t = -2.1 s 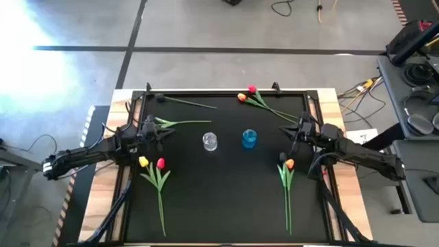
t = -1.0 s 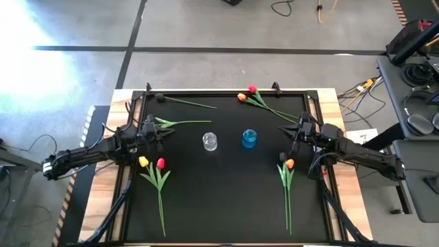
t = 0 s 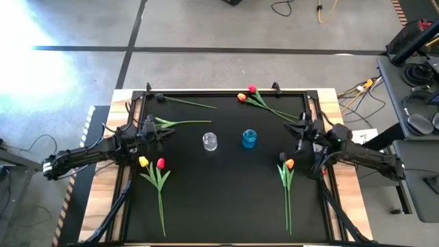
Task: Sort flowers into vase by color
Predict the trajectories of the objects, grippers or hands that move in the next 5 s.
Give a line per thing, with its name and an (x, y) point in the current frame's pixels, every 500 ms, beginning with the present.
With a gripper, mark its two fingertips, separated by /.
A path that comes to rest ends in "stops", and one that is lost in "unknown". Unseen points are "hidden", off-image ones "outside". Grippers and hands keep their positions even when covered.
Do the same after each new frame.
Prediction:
orange tulip: (265, 108) (265, 108) (265, 108) (265, 108) (265, 108) (265, 108) (265, 108) (265, 108) (265, 109) (264, 109) (255, 101)
right gripper: (283, 124)/(285, 123) (274, 119)/(277, 116) (266, 115)/(268, 109) (260, 110)/(259, 103) (255, 105)/(250, 96) (254, 103)/(247, 94) (255, 103)/(247, 94) (254, 105)/(253, 96) (253, 107)/(258, 99) (254, 105)/(256, 101) (249, 96)/(251, 92)

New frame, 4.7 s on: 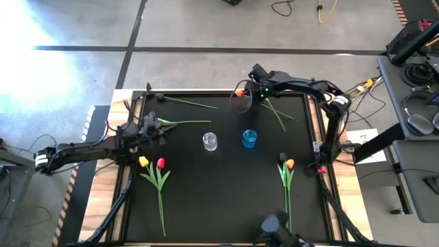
orange tulip: (261, 106) (251, 97) (236, 95) (213, 102) (211, 105) (208, 109) (206, 114) (204, 117) (201, 117) stops
left gripper: (178, 124)/(175, 123) (180, 124)/(177, 123) (183, 124)/(179, 123) (185, 123)/(182, 121) stops
right gripper: (254, 100)/(256, 97) (245, 93)/(247, 89) (231, 92)/(234, 89) (210, 102)/(212, 99) (208, 106)/(210, 103) (207, 110)/(209, 106) (204, 115)/(206, 112) (205, 120)/(208, 116) (221, 122)/(223, 113) (236, 123)/(239, 110) (253, 140)/(258, 131)

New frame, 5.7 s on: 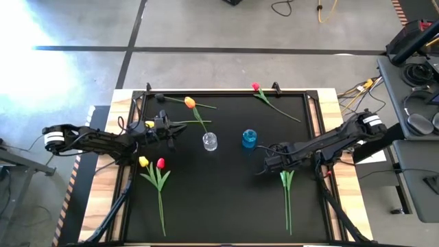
black tulip: (284, 186) (284, 186) (283, 187) (272, 158) (261, 130) (254, 113) (251, 113) (248, 113) (248, 113) (247, 115) (249, 121)
right gripper: (277, 169)/(286, 168) (279, 172)/(287, 171) (280, 172)/(283, 171) (270, 150)/(273, 149) (259, 129)/(263, 127) (252, 115)/(256, 113) (250, 115)/(254, 113) (248, 115)/(252, 113) (248, 115)/(251, 113) (247, 116)/(250, 114) (247, 122)/(251, 120)

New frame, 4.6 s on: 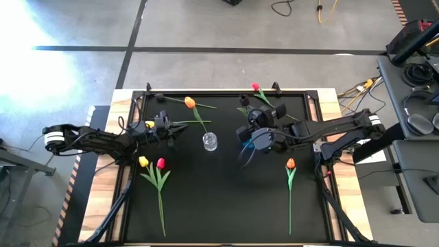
black tulip: (247, 115) (249, 123) (246, 124) (242, 124) (241, 120) stops
left gripper: (189, 126)/(185, 124) (189, 126)/(185, 124) (188, 125)/(185, 123) (188, 124)/(185, 123) (188, 124)/(185, 123) (188, 123)/(185, 121) (187, 121)/(185, 119) (180, 125)/(179, 121) (167, 131)/(171, 123) (158, 132)/(167, 122) (160, 135)/(168, 122)
right gripper: (246, 117)/(250, 115) (247, 123)/(251, 121) (244, 125)/(253, 117) (244, 123)/(254, 114) (245, 123)/(257, 115) (253, 121)/(262, 112) (261, 119)/(267, 110) stops

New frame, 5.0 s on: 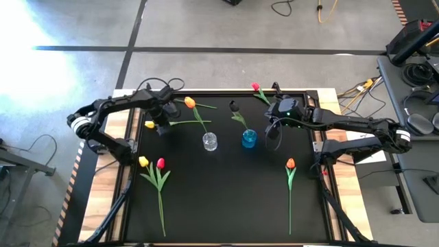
yellow tulip: (174, 123) (173, 123) (165, 115) (151, 97) (159, 89) (163, 105) (174, 131) (185, 144) (186, 148) stops
left gripper: (160, 135)/(168, 122) (164, 130)/(167, 123) (158, 121)/(160, 117) (148, 102)/(150, 99) (157, 95)/(156, 92) (162, 112)/(161, 109) (171, 141)/(170, 139) (184, 154)/(183, 152) (184, 158)/(183, 155) stops
right gripper: (264, 117)/(270, 107) (264, 117)/(270, 107) (264, 115)/(270, 106) (265, 113)/(271, 104) (265, 107)/(271, 99) (263, 109)/(268, 102) (250, 129)/(256, 121) (219, 141)/(229, 132) (193, 154)/(206, 152) (188, 153)/(195, 144) (189, 144)/(192, 137)

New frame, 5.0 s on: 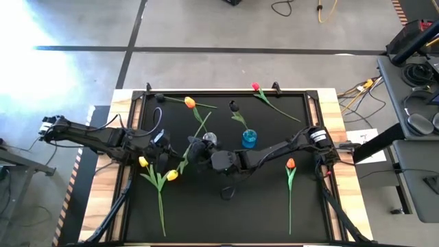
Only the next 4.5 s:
yellow tulip: (187, 150) (187, 150) (186, 149) (193, 144) (202, 132) (206, 124) (205, 123) (207, 125) (206, 133) (209, 131)
left gripper: (185, 160)/(185, 157) (181, 160)/(183, 151) (175, 151)/(177, 141) (171, 144)/(171, 131) (174, 140)/(173, 132) stops
right gripper: (189, 144)/(192, 137) (191, 142)/(194, 138) (194, 141)/(196, 138) (199, 140)/(201, 138) (204, 134)/(206, 131) (204, 128)/(206, 125) (203, 128)/(205, 125) (205, 130)/(208, 126) (205, 135)/(213, 125) (206, 134)/(214, 123)

